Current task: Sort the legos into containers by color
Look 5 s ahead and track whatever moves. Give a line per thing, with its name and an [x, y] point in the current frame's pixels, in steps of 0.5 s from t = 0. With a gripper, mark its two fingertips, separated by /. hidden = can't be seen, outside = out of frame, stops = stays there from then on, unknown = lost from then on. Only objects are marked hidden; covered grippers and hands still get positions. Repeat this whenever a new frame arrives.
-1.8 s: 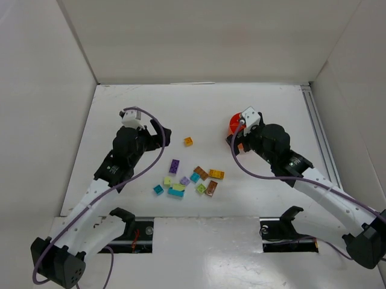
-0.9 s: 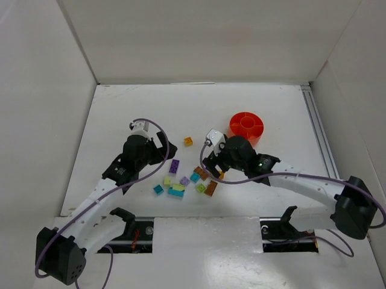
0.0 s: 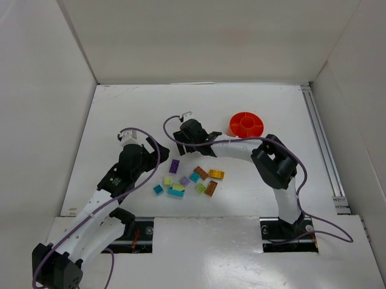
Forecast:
robot's left gripper: [151, 159]/[168, 149] [150, 159]/[167, 149] [152, 159]/[169, 150] [158, 159]/[175, 152] [159, 160]/[177, 154] [159, 160]/[177, 154] [159, 160]/[177, 154] [159, 160]/[177, 154] [159, 160]/[177, 154] [161, 160]/[178, 154] [162, 161]/[179, 155]
robot's right gripper: [181, 148]/[196, 142] [186, 142]/[193, 140] [192, 135]/[198, 132] [233, 120]/[240, 119] [240, 128]/[247, 127] [237, 127]/[244, 126] [237, 126]/[244, 125] [235, 129]/[242, 129] [232, 130]/[245, 130] [215, 142]/[228, 132] [210, 177]/[217, 164]

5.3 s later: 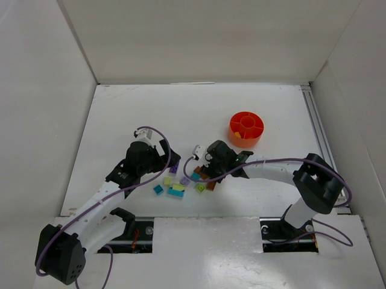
long yellow-orange brick: hidden hidden hidden hidden hidden [222, 158] [223, 158] hidden [230, 124] [235, 127] [235, 128]
brown flat brick: [212, 184] [210, 176] [213, 168] stops
robot's right gripper: [212, 177]/[215, 169] [210, 173]/[213, 167] [215, 155]/[219, 150] [215, 161]/[220, 156] [213, 161]/[221, 153] [214, 157]/[222, 149] [217, 156]/[222, 152] [216, 130]/[221, 125] [225, 121]/[229, 115] [230, 125]/[234, 120] [229, 127]/[235, 119]

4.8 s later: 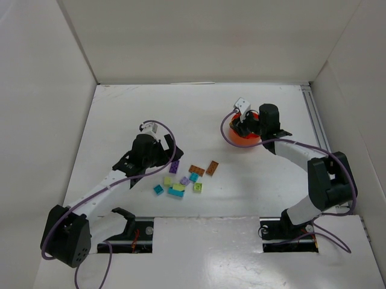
dark purple brick: [174, 166] [174, 166] [174, 166] [174, 166] [174, 166] [174, 166] hidden hidden [241, 103] [244, 106] [243, 108]
robot's left gripper: [165, 157]/[182, 152] [165, 157]/[183, 152] [174, 158]/[193, 156] [164, 161]/[181, 157] [169, 162]/[179, 160] [172, 163]/[180, 163] [177, 158]/[182, 158] [216, 108]/[222, 110] [240, 102]/[243, 105] [243, 105]/[246, 108] [242, 106]/[246, 109]
robot's right gripper: [230, 126]/[235, 119] [228, 127]/[236, 117] [232, 127]/[247, 111] [242, 144]/[260, 132] [248, 146]/[267, 136] [250, 147]/[269, 138] [252, 148]/[272, 139] [262, 144]/[283, 136] stops

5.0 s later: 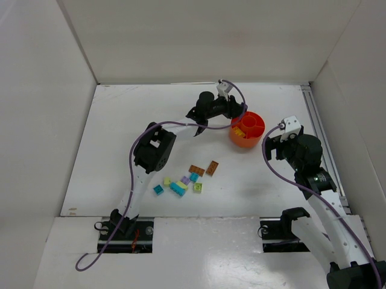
dark purple brick: [243, 108] [243, 113] [240, 122] stops
robot's left gripper: [242, 106]/[246, 109] [242, 111]/[245, 113] [239, 114]/[244, 118] [235, 101]/[246, 110] [184, 116]/[203, 115] [143, 163]/[160, 150] [141, 169]/[157, 155] stops
robot's right gripper: [262, 143]/[283, 136] [262, 144]/[283, 136] [262, 144]/[283, 136] [260, 144]/[281, 136] [230, 159]/[244, 145] [190, 181]/[198, 162] [192, 184]/[196, 164] [186, 188]/[185, 169] [187, 183]/[188, 167] [185, 185]/[186, 170] [184, 180]/[186, 169]

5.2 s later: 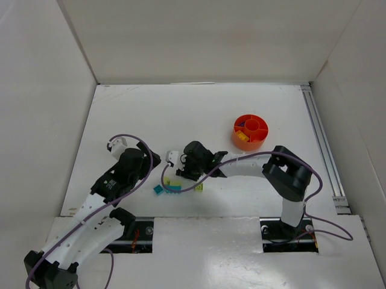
small lavender brick: hidden [192, 154] hidden hidden hidden hidden hidden hidden hidden hidden [247, 121]
robot's left gripper: [141, 170]/[158, 156] [141, 169]/[158, 156] [144, 165]/[162, 153] [146, 162]/[164, 151] [147, 160]/[165, 149] [148, 158]/[166, 147] [148, 157]/[167, 147] [148, 156]/[167, 146] [148, 156]/[167, 145] [149, 158]/[168, 148] [152, 165]/[170, 156]
robot's right gripper: [185, 177]/[186, 170] [185, 165]/[187, 158] [237, 126]/[242, 121] [243, 122]/[249, 118] [243, 121]/[248, 117] [243, 121]/[248, 117] [241, 122]/[246, 118] [241, 122]/[247, 117] [240, 123]/[248, 116] [212, 141]/[220, 129] [210, 165]/[227, 163]

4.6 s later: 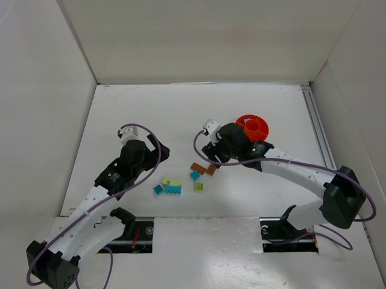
robot's left gripper: [150, 159]/[168, 149] [154, 165]/[172, 156] [157, 165]/[174, 158] [159, 166]/[175, 160] [159, 166]/[175, 160] [158, 166]/[175, 159] [157, 162]/[174, 155] [159, 159]/[176, 153] [159, 157]/[176, 150] stops
robot's right gripper: [209, 158]/[220, 146] [207, 160]/[223, 162] [206, 158]/[217, 162] [208, 163]/[215, 165] [211, 162]/[218, 163] [209, 138]/[216, 137] [245, 112]/[253, 111] [256, 117]/[263, 115] [247, 112]/[254, 110] [246, 112]/[253, 110] [243, 115]/[253, 112]

